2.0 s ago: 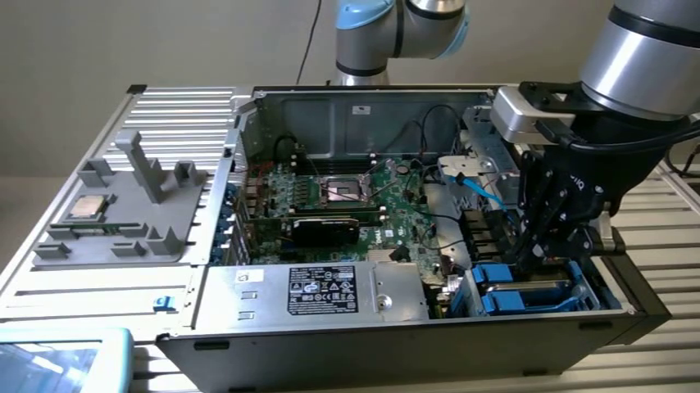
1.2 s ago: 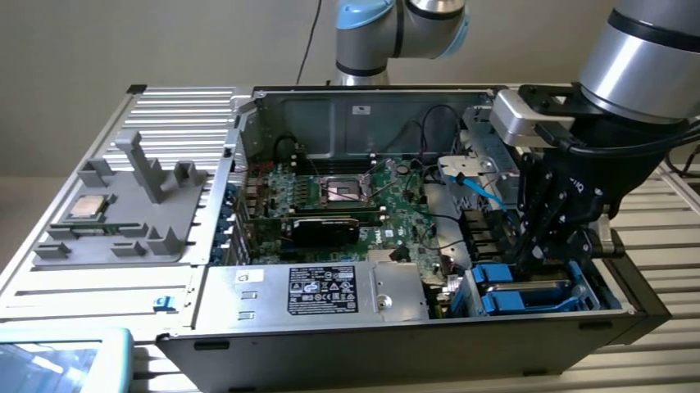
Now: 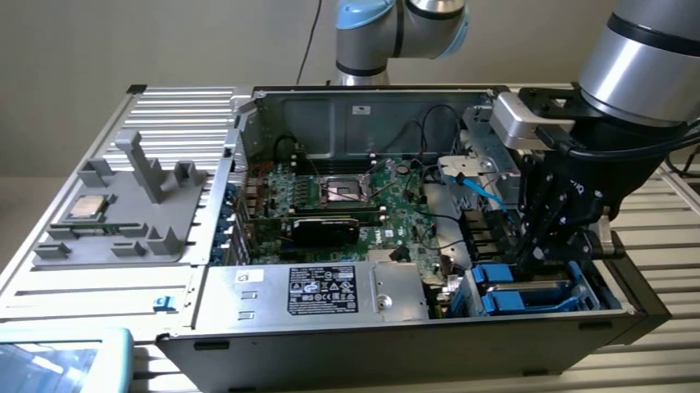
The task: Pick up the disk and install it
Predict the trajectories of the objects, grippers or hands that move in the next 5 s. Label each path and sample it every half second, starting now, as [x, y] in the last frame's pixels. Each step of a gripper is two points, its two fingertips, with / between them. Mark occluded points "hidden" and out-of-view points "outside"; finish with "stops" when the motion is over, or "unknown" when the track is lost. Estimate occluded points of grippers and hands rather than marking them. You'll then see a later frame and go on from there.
gripper: [526, 260]/[529, 265] [526, 261]/[528, 265] [525, 261]/[527, 266] [524, 262]/[527, 267] [524, 262]/[527, 267] [524, 253]/[532, 269] [533, 240]/[542, 256] [540, 228]/[550, 244] stops

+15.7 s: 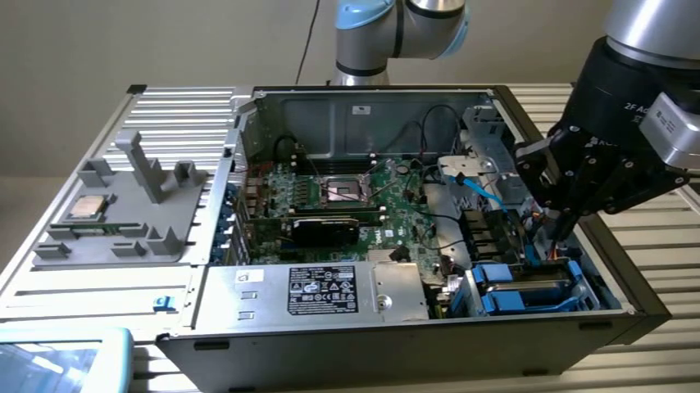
gripper: [556, 233]/[556, 233] [547, 233]/[547, 233] [545, 233]/[546, 233] [539, 235]/[539, 235] [537, 242]/[538, 242] [538, 243]/[539, 243] [540, 247]/[541, 247] [541, 253]/[541, 253] [540, 256]/[541, 256] stops

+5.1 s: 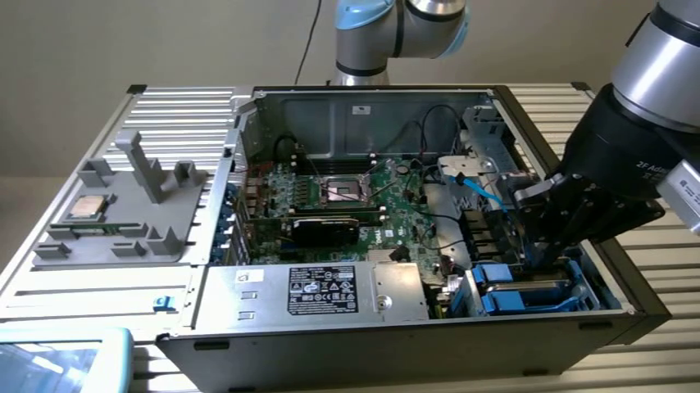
gripper: [540, 259]/[540, 259] [537, 260]/[538, 260] [535, 263]/[535, 263] [536, 260]/[537, 260] [548, 256]/[548, 256] [555, 258]/[556, 258] [563, 266]/[564, 266] [566, 265]/[567, 265] [562, 262]/[563, 262] [557, 260]/[558, 260] [551, 260]/[551, 260]

